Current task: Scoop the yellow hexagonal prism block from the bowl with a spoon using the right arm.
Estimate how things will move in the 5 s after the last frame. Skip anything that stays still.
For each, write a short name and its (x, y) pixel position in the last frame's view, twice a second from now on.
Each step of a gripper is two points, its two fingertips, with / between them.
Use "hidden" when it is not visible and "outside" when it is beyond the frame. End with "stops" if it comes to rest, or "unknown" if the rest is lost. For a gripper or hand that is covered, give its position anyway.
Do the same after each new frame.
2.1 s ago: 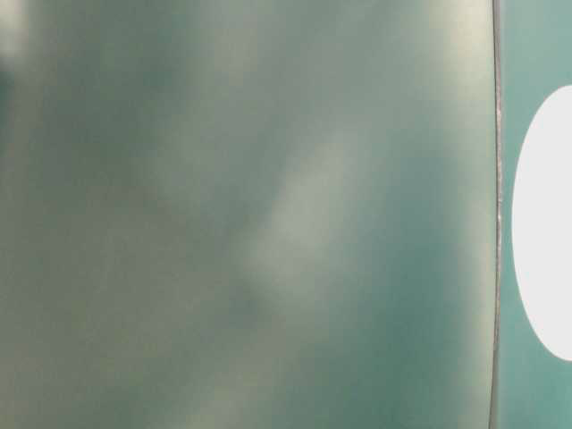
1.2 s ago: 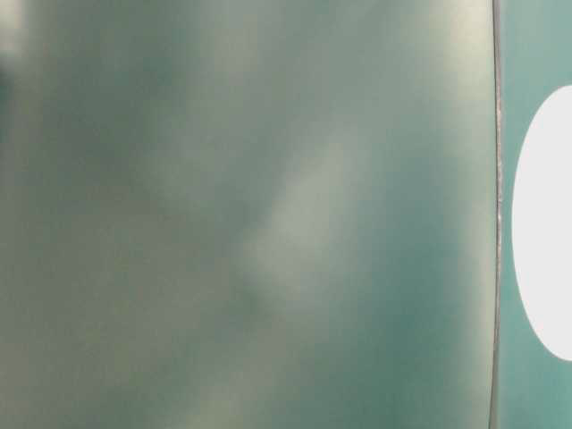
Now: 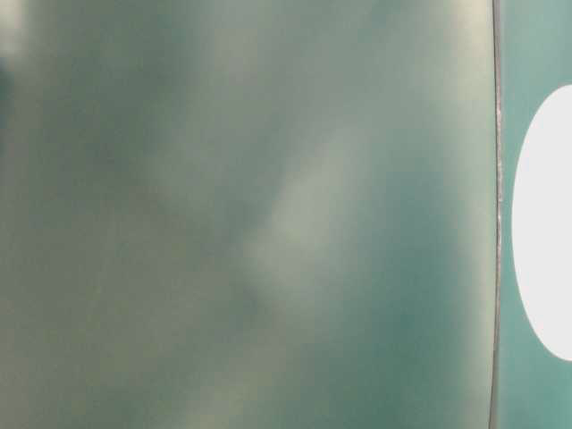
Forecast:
red plastic spoon: hidden hidden hidden hidden hidden hidden hidden (559, 36) (476, 57) (476, 84) (509, 107)
robot's right gripper: outside outside outside outside outside outside outside outside (429, 6)/(424, 32) (444, 65)/(438, 79) (498, 107)/(489, 117)

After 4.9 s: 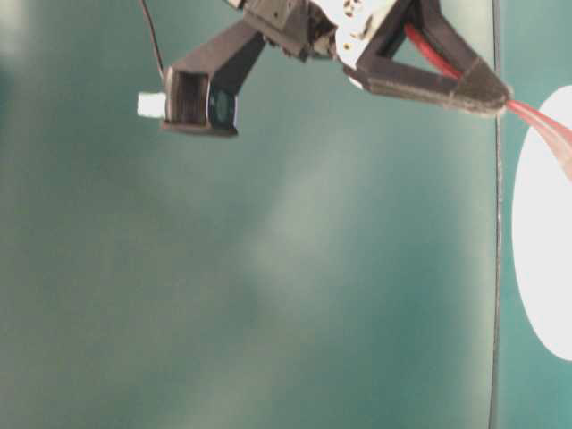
red plastic spoon: (509, 105) (510, 113) (541, 97) (545, 117) (550, 137) (544, 156) (537, 175) (529, 193) (538, 191) (545, 189) (553, 185)
robot's right gripper: (495, 102)/(486, 112) (496, 114)/(488, 121) (543, 102)/(530, 110) (561, 124)/(546, 128) (557, 149)/(542, 151) (548, 165)/(534, 165) (539, 183)/(525, 181) (526, 205)/(512, 200) (535, 204)/(519, 199) (541, 200)/(523, 194) (551, 193)/(532, 188)

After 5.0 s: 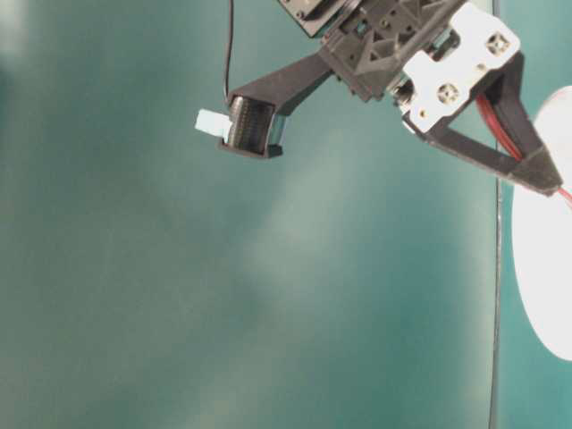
red plastic spoon: (553, 185) (554, 182) (554, 179) (557, 175) (561, 171) (563, 175) (565, 180) (567, 184) (562, 199) (496, 208) (426, 187)
yellow hexagonal block: hidden hidden hidden hidden hidden hidden hidden hidden (569, 293) (508, 288) (440, 266)
robot's right gripper: (551, 193)/(532, 188) (552, 187)/(533, 180) (553, 183)/(534, 175) (551, 184)/(532, 176) (570, 176)/(549, 169) outside outside/(564, 173) outside/(556, 181) (565, 203)/(545, 192) (482, 206)/(472, 196) (404, 178)/(402, 173)

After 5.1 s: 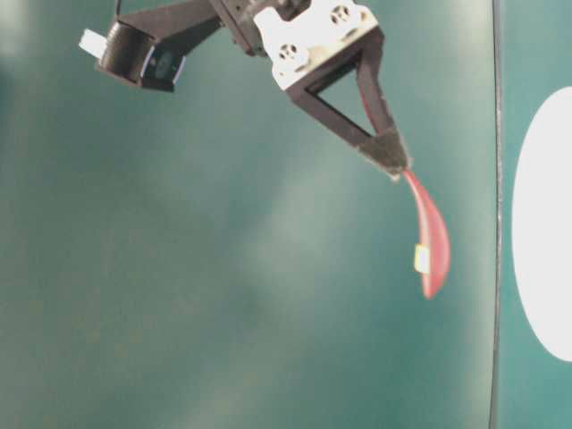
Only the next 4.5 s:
red plastic spoon: (411, 181) (392, 152) (380, 135) stops
yellow hexagonal block: (425, 259) (403, 231) (391, 214) stops
robot's right gripper: (390, 171)/(391, 167) (362, 125)/(365, 126) (353, 119)/(358, 121) stops

